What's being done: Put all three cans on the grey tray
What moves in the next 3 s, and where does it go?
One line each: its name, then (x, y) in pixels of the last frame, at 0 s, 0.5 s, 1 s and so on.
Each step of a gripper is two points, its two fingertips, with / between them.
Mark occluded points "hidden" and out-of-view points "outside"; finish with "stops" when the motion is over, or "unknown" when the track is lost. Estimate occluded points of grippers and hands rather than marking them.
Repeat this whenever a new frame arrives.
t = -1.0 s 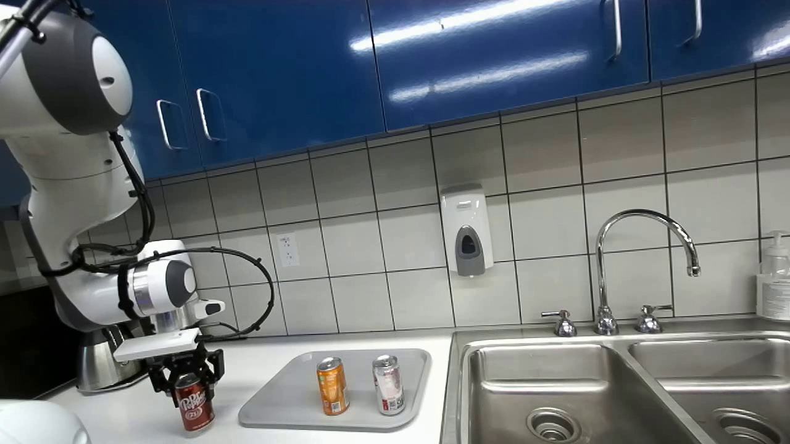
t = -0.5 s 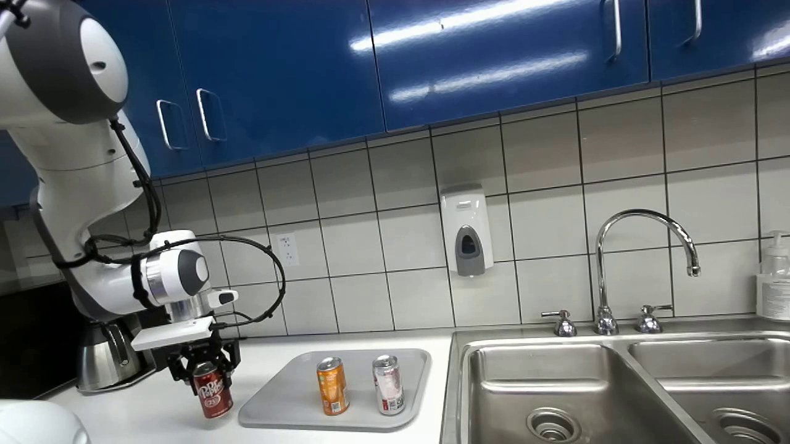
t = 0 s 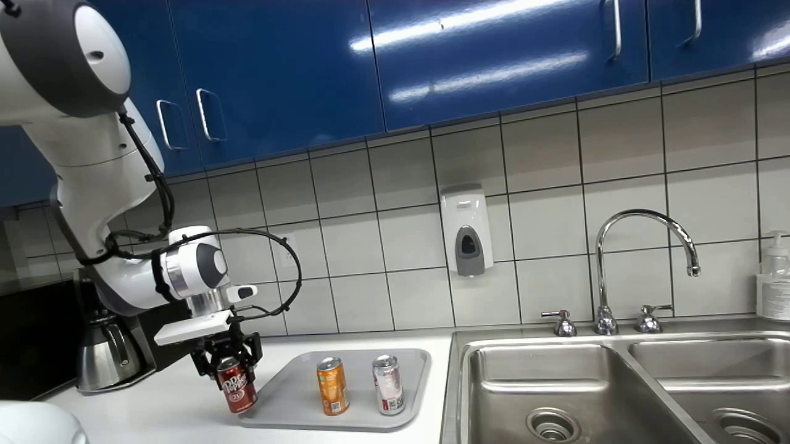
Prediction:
dark red Dr Pepper can: (236, 385) (248, 386) (259, 388) (270, 390) stops
gripper: (252, 381)/(226, 388) (270, 379)/(246, 385) (280, 386)/(256, 390) (286, 385)/(258, 390) (290, 380)/(257, 385) (291, 365)/(260, 370) (288, 342)/(258, 349)

